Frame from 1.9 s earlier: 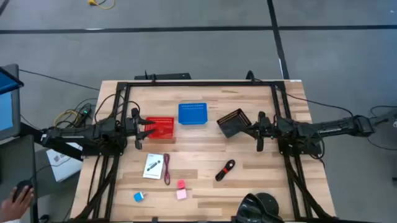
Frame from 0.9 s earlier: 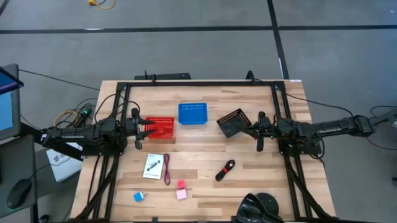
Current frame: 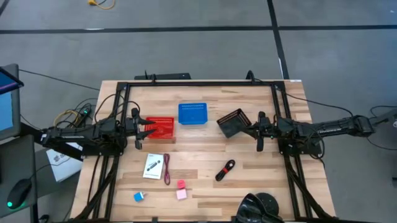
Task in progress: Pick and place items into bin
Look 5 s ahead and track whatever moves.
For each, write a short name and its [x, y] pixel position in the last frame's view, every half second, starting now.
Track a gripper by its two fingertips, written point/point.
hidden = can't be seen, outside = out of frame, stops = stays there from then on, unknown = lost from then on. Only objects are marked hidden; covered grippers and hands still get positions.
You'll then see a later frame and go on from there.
robot's left gripper: [156, 123]/[157, 129] [156, 123]/[157, 129] [155, 118]/[156, 124] [155, 120]/[155, 126] [156, 128]/[156, 133] [156, 122]/[156, 128] [154, 121]/[155, 126] [151, 114]/[151, 120] [163, 143]/[163, 148] [164, 151]/[165, 156] [165, 154]/[167, 158]

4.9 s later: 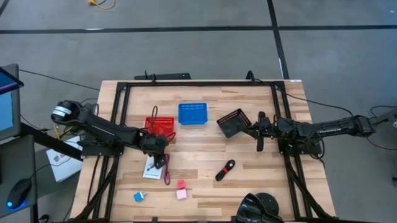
maroon coiled cable: [167, 169] [167, 169] [167, 172] [160, 152] [153, 132] [160, 130] stops
robot's left gripper: [165, 153]/[167, 158] [166, 153]/[168, 157] [171, 157]/[171, 157] [163, 136]/[163, 136] [154, 111]/[154, 111] [158, 116]/[158, 116] [165, 119]/[165, 119] [165, 119]/[165, 122] [165, 113]/[166, 119] stops
robot's right gripper: [241, 129]/[241, 129] [241, 129]/[241, 129] [241, 129]/[241, 129] [241, 129]/[241, 129] [241, 129]/[241, 129] [241, 129]/[241, 129] [242, 125]/[242, 125] [242, 124]/[242, 124] [240, 125]/[240, 125] [238, 130]/[238, 126] [232, 158]/[230, 150]

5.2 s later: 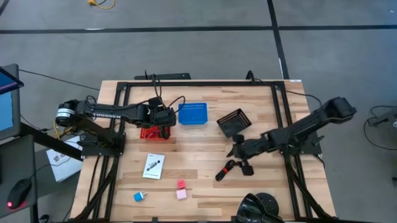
black cable with red strap: [225, 170] [225, 170] [226, 170] [204, 158] [186, 146] [167, 135] [159, 126] stops
robot's left gripper: [167, 113]/[168, 118] [167, 114]/[168, 119] [167, 117]/[169, 122] [158, 116]/[160, 121] [138, 91]/[142, 96] [131, 91]/[135, 96] [131, 93]/[135, 98] [131, 93]/[135, 98] [130, 94]/[134, 99] [139, 123]/[141, 128] [140, 156]/[140, 161]
robot's right gripper: [229, 166]/[226, 158] [226, 176]/[224, 167] [227, 173]/[224, 166] [202, 160]/[202, 158] [165, 132]/[165, 129] [152, 131]/[152, 128] [158, 128]/[157, 123] [155, 133]/[152, 124] [155, 133]/[153, 126] [187, 126]/[188, 118] [196, 128]/[197, 120]

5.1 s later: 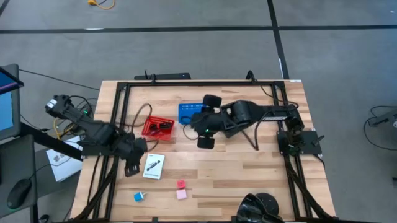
robot's left gripper: [139, 159]/[140, 165] [134, 175]/[135, 181] [136, 191]/[137, 197] [136, 190]/[137, 197] [137, 190]/[139, 197] [139, 190]/[141, 201] [139, 190]/[140, 201] [141, 189]/[142, 199] [141, 190]/[141, 196] [155, 146]/[155, 151] [192, 108]/[191, 113]
robot's right gripper: [196, 125]/[198, 117] [198, 124]/[200, 116] [198, 126]/[200, 118] [199, 131]/[200, 122] [199, 131]/[200, 122] [199, 131]/[200, 122] [199, 131]/[200, 122] [199, 131]/[200, 122] [199, 131]/[200, 122] [199, 131]/[200, 122] [215, 128]/[217, 119]

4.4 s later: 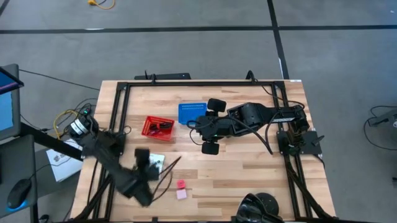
robot's left gripper: [150, 157]/[149, 163] [190, 114]/[190, 120] [188, 106]/[189, 110] [188, 112]/[188, 117] [185, 112]/[185, 119] [181, 89]/[182, 97] [147, 91]/[150, 101] [149, 123]/[151, 132] [158, 144]/[158, 153] stops
robot's right gripper: [199, 131]/[200, 122] [212, 131]/[214, 122] [219, 110]/[222, 102] [214, 115]/[217, 107] [214, 118]/[217, 110] [209, 126]/[211, 118] [196, 158]/[196, 151] [193, 170]/[191, 163] [191, 174]/[189, 168] [191, 185]/[187, 177] [184, 186]/[180, 176]

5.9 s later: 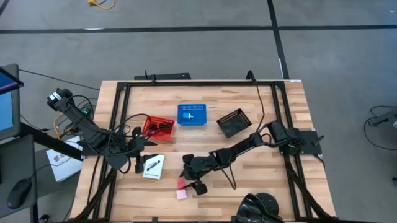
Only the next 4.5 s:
hot pink charger plug: [181, 183] [179, 181] [178, 180] [178, 180] [176, 174] [179, 147] [185, 122] [188, 116] [187, 119] hidden
robot's right gripper: [184, 188]/[180, 178] [182, 184]/[179, 174] [179, 185]/[175, 176] [180, 184]/[176, 177] [178, 180]/[176, 174] [176, 151]/[175, 145] [187, 123]/[188, 117] [187, 119]/[189, 113] [187, 122]/[189, 116] [188, 124]/[190, 116]

